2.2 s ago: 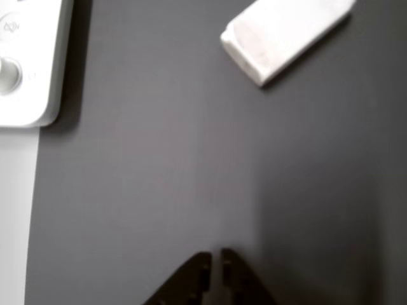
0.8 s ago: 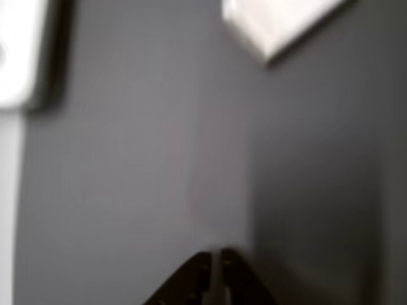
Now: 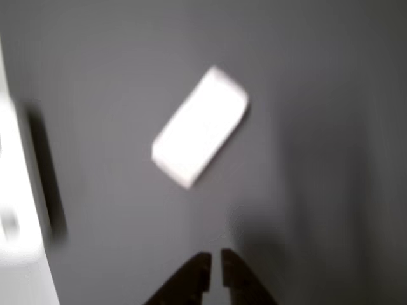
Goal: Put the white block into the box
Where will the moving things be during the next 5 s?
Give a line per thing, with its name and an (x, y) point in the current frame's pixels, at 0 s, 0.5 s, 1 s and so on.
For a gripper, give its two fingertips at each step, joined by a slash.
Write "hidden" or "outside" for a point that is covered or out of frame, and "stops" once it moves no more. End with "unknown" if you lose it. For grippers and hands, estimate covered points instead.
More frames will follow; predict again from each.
white block: (200, 127) (191, 169) (203, 199) (207, 201) (201, 204) (191, 207) (181, 211) (169, 216) (159, 222) (158, 234) (157, 245)
black gripper: (207, 253)/(225, 250) (207, 254)/(225, 250) (207, 254)/(226, 250) (207, 254)/(226, 250) (207, 254)/(226, 250) (207, 254)/(226, 250) (188, 253)/(226, 249) (143, 251)/(225, 248) (105, 249)/(224, 248) (100, 249)/(224, 248) (95, 250)/(224, 248)

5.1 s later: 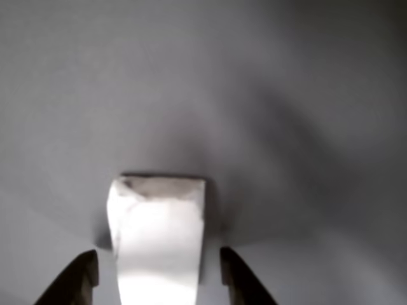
white block: (157, 248) (165, 252) (177, 261) (182, 259) (188, 258) stops
black gripper: (93, 250)/(224, 248) (92, 251)/(224, 248) (130, 247)/(226, 248) (137, 246)/(228, 249) (145, 246)/(231, 249) stops

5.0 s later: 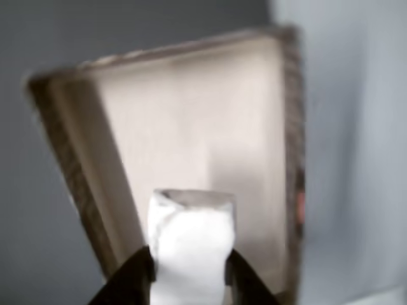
white block: (190, 257) (190, 257) (190, 257) (190, 257) (189, 238) (192, 227) (208, 197) (262, 219) hidden hidden hidden
black gripper: (148, 246)/(232, 250) (148, 246)/(232, 250) (148, 246)/(232, 250) (148, 246)/(232, 250) (112, 249)/(226, 248) (95, 251)/(225, 248) (102, 250)/(225, 248) (121, 247)/(225, 248) (158, 249)/(225, 249) (199, 253)/(225, 250) (207, 253)/(225, 249)

